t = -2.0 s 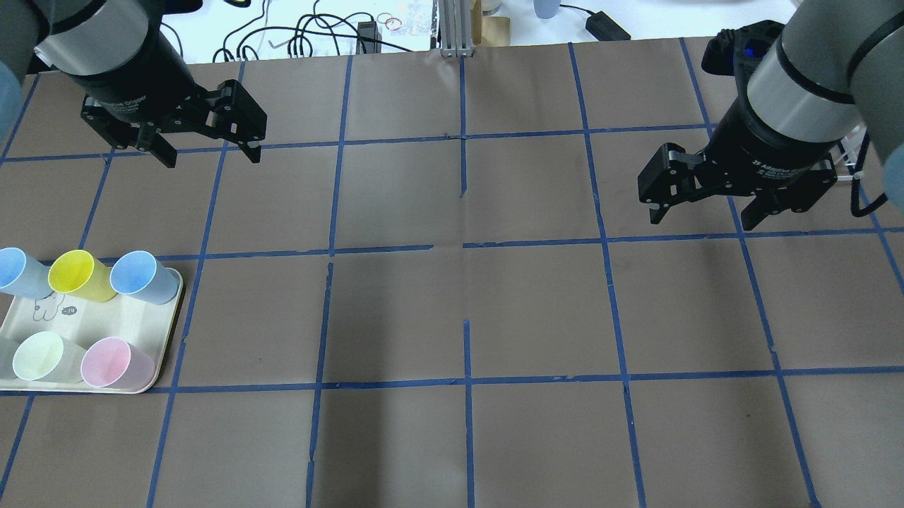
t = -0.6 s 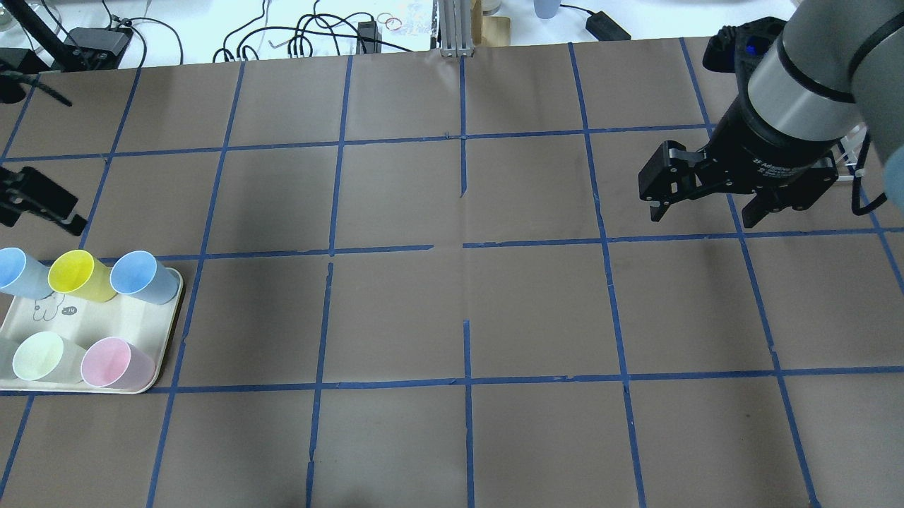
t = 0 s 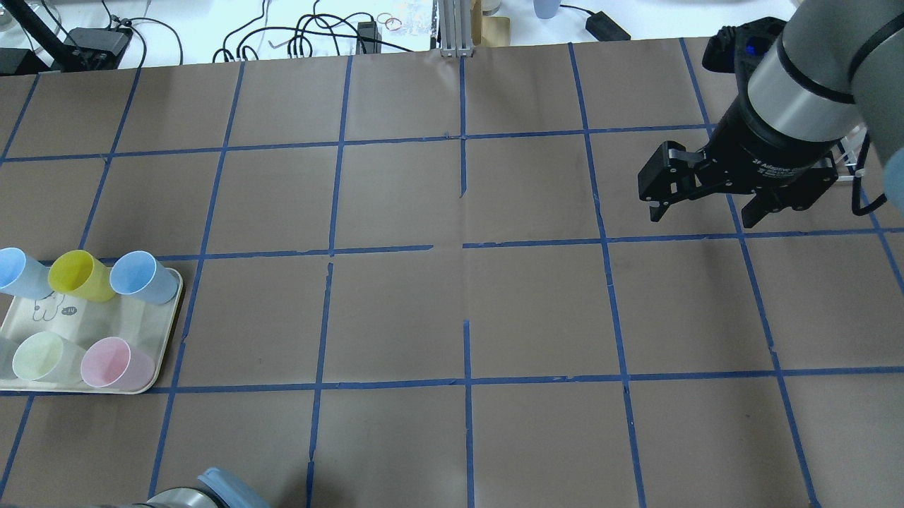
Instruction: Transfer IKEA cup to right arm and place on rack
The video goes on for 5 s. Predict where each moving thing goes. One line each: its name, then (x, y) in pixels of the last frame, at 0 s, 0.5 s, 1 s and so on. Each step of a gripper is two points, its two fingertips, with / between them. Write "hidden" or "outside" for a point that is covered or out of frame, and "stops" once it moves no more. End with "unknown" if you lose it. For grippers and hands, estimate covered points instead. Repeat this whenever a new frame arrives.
white plastic cup: (1, 358) (1, 358) (1, 358) (1, 358) (1, 358) hidden hidden hidden hidden (343, 168) (374, 159)
robot's left gripper: outside outside outside outside outside outside outside outside (73, 181)/(75, 181) (247, 186)/(248, 184) (356, 180)/(357, 178)
robot's right gripper: (658, 214)/(742, 220) (655, 215)/(739, 223) (609, 217)/(687, 229) (529, 214)/(599, 243) (468, 190)/(527, 238) (443, 144)/(481, 209) (457, 97)/(471, 175) (463, 73)/(463, 157) (468, 70)/(466, 149) (494, 66)/(489, 141) (499, 75)/(494, 147)

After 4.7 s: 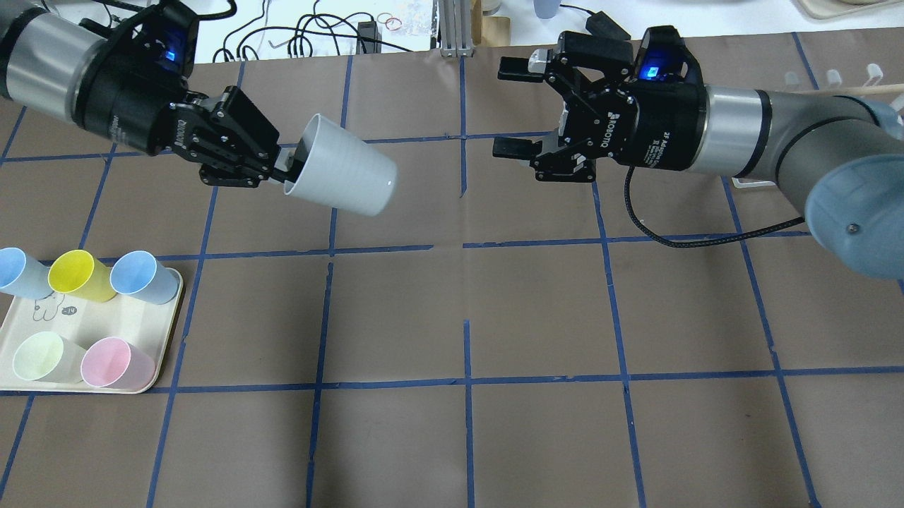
white plastic cup: (343, 168) (403, 150) (451, 137) (468, 140) (470, 149) (471, 152) stops
robot's left gripper: (310, 186)/(311, 184) (382, 177)/(383, 175) (434, 163)/(434, 160) (447, 171)/(447, 169) (449, 180)/(449, 178) (450, 181)/(450, 179) (450, 187)/(451, 185) stops
robot's right gripper: (498, 71)/(493, 144) (501, 77)/(495, 150) (501, 81)/(494, 160) (500, 70)/(494, 158) (496, 78)/(491, 169) (493, 93)/(491, 185) (493, 96)/(491, 190) (491, 101)/(489, 196) (488, 109)/(487, 201) (484, 115)/(483, 199) (480, 120)/(480, 192)

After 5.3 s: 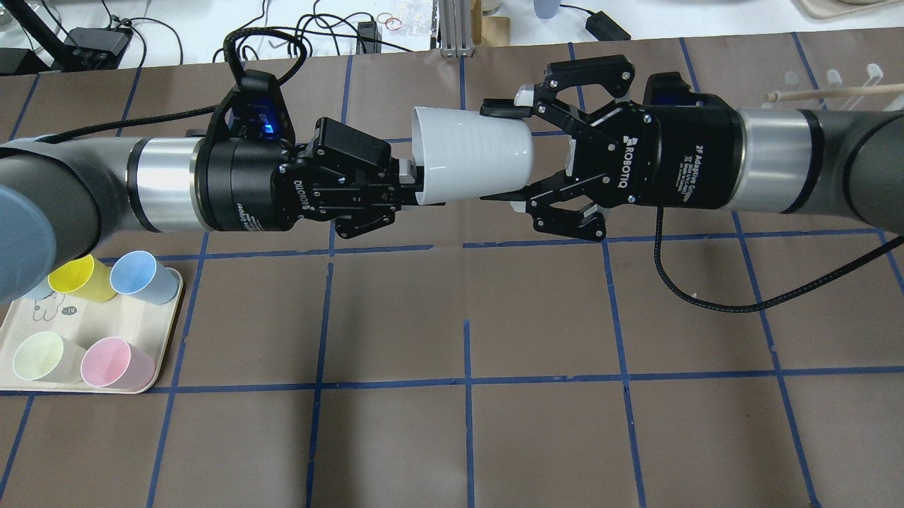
white plastic cup: (470, 155) (494, 139) (563, 122) (671, 148) (774, 185) (834, 153) (839, 124) (831, 122) (825, 125) (819, 132) (812, 141)
robot's left gripper: (450, 194)/(452, 183) (439, 206)/(442, 156) (409, 212)/(413, 145) (350, 233)/(382, 188) (278, 217)/(333, 199) (246, 159)/(316, 168) (219, 152)/(289, 150) (201, 163)/(273, 158) (180, 159)/(253, 154) stops
robot's right gripper: (480, 113)/(480, 186) (493, 101)/(491, 175) (573, 76)/(566, 147) (672, 126)/(686, 179) (760, 156)/(800, 179) (825, 127)/(875, 132) (831, 102)/(879, 99) (821, 103)/(866, 99) (816, 107)/(860, 104) (807, 114)/(850, 111) (798, 127)/(839, 125)

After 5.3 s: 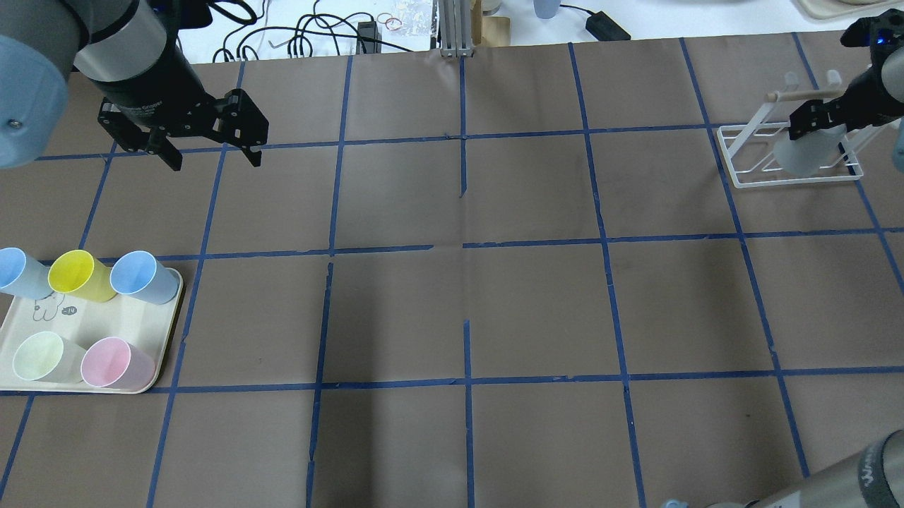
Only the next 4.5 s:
robot's right gripper: (797, 137)/(837, 135) (793, 139)/(833, 137) (790, 134)/(846, 130) (809, 132)/(872, 128) (810, 161)/(883, 165) (737, 200)/(821, 208) (690, 226)/(775, 238) (666, 204)/(747, 216) (648, 212)/(728, 218) (652, 213)/(733, 217)

